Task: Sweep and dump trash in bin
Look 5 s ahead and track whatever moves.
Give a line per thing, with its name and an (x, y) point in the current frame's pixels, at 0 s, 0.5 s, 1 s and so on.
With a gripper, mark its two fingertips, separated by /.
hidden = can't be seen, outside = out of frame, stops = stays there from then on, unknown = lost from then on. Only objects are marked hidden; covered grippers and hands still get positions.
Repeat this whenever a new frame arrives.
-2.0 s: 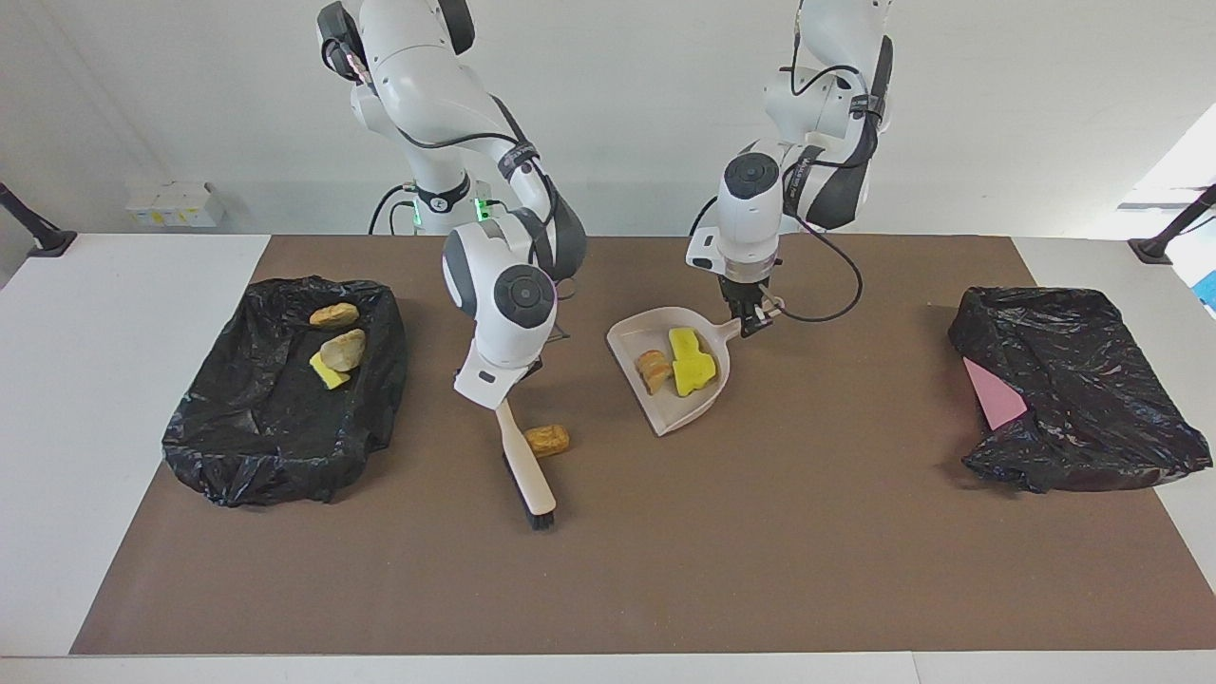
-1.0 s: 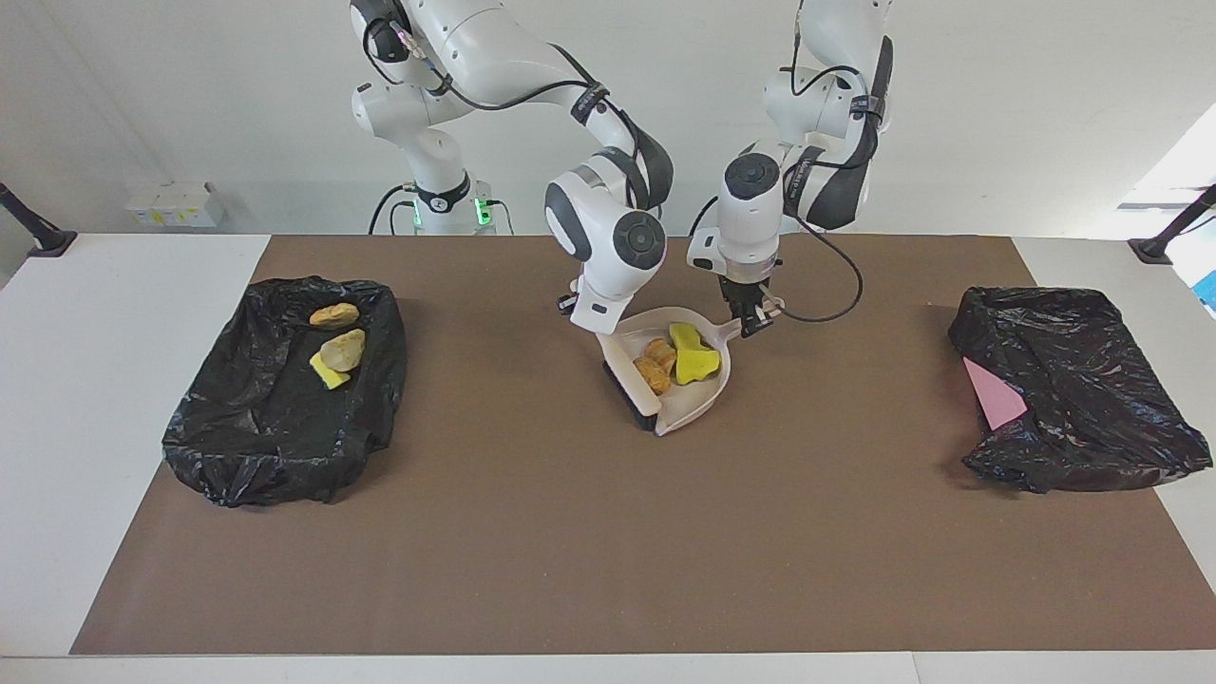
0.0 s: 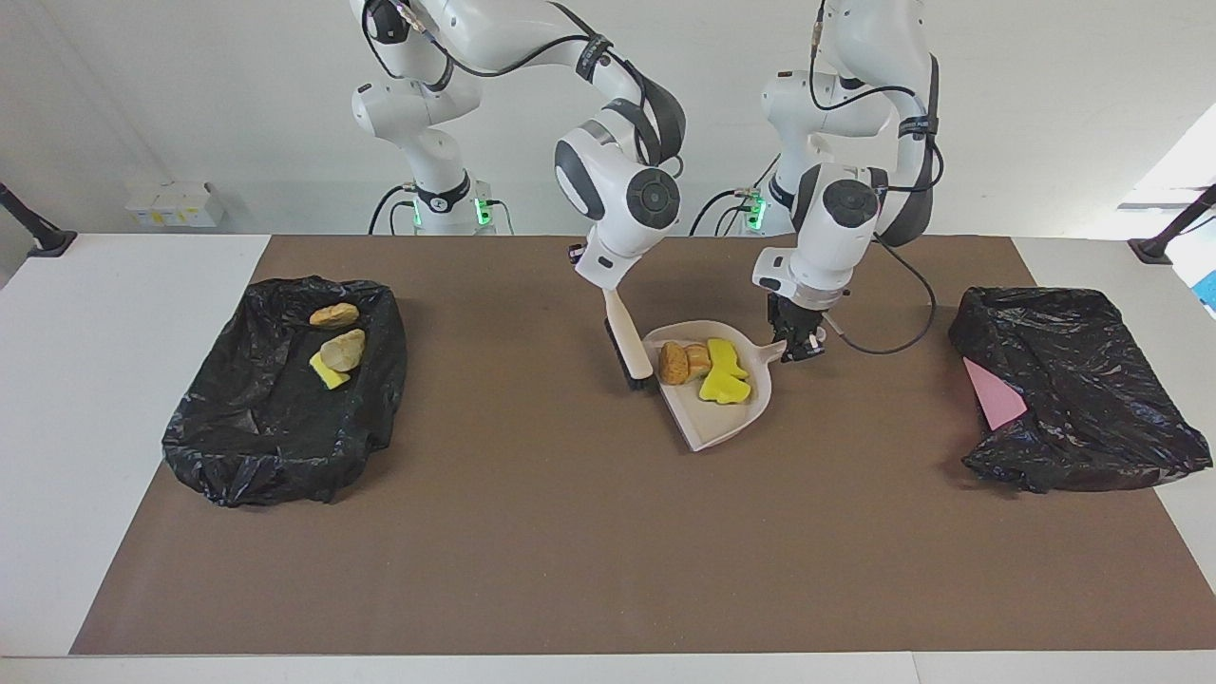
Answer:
beige hand brush with black bristles: (623, 329) (629, 314) (632, 279) (625, 256) stops
pale pink dustpan: (714, 380) (753, 385) (823, 380) (921, 363) (1026, 343) (1098, 337) (1128, 338) (1149, 326) (1167, 309) stops
golden brown nugget: (675, 363) (712, 364) (779, 356) (872, 339) (973, 320) (1039, 319) (1022, 345) stops
tan pastry-like scrap: (695, 359) (735, 361) (803, 355) (898, 339) (1000, 322) (1069, 319) (1077, 332) (1054, 343) stops
yellow sponge piece: (726, 359) (764, 361) (834, 356) (931, 340) (1036, 322) (1111, 314) (1134, 317) (1136, 319) (1136, 314) (1112, 320) (1085, 332)
yellow sponge piece: (724, 388) (762, 391) (832, 389) (929, 374) (1036, 354) (1111, 348) (1125, 356) (1109, 362) (1098, 358) (1097, 359) (1114, 374)
robot's left gripper: (777, 348)/(786, 361) (816, 355)/(825, 369) (881, 354)/(891, 369) (1000, 336)/(1011, 351) (1109, 310)/(1123, 324) (1192, 291)/(1207, 305) outside outside outside outside outside
robot's right gripper: (591, 260)/(604, 258) (603, 246)/(616, 245) (629, 218)/(642, 219) (618, 208)/(630, 208) (618, 214)/(630, 214) (616, 218)/(628, 218) (615, 221)/(631, 221) (615, 226)/(650, 226) (585, 246)/(630, 250) (487, 238)/(539, 241) (378, 232)/(443, 241)

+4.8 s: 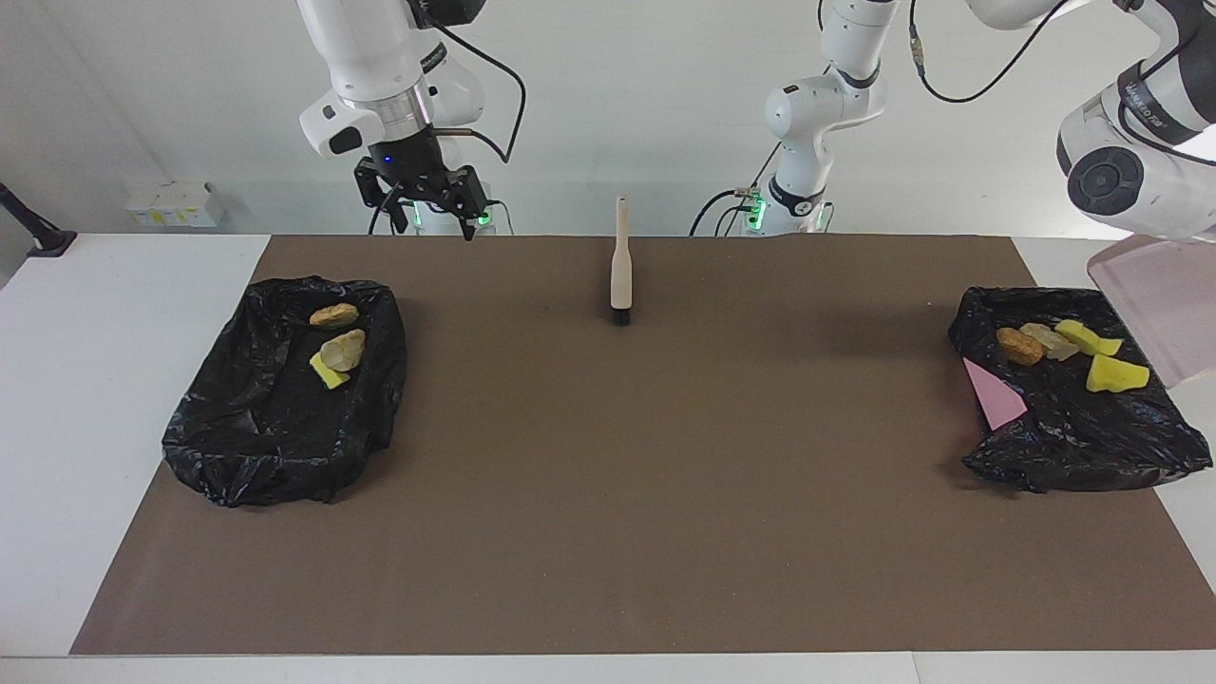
pale pink dustpan: (1168, 304) (1148, 312) (1027, 352) (925, 361) (834, 364) (769, 371) (694, 403) (647, 430) (631, 433) stops
robot's left gripper: outside outside (1108, 272)/(1126, 285) (974, 278)/(994, 287) (845, 278)/(865, 282) (765, 290)/(784, 292) (680, 333)/(698, 333) (634, 361)/(651, 362) (623, 359)/(655, 360) (723, 377)/(777, 371) (838, 376)/(897, 378)
robot's right gripper: (407, 230)/(468, 237) (337, 243)/(402, 255) (331, 242)/(397, 254) (317, 240)/(382, 253) (296, 225)/(363, 237) (291, 216)/(358, 225) stops

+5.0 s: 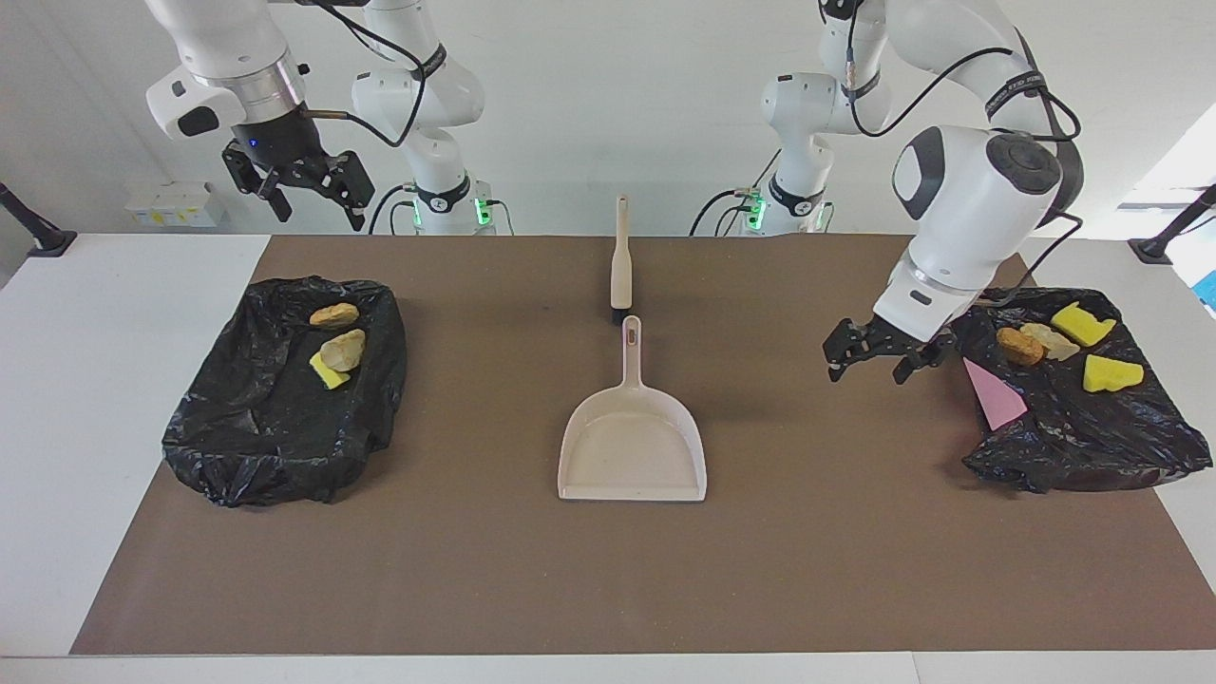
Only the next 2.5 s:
robot's left gripper: (837, 377)/(896, 379) (909, 342)/(972, 344) (921, 294)/(987, 295) (926, 269)/(991, 270) (932, 262)/(999, 264) (934, 254)/(1003, 259)

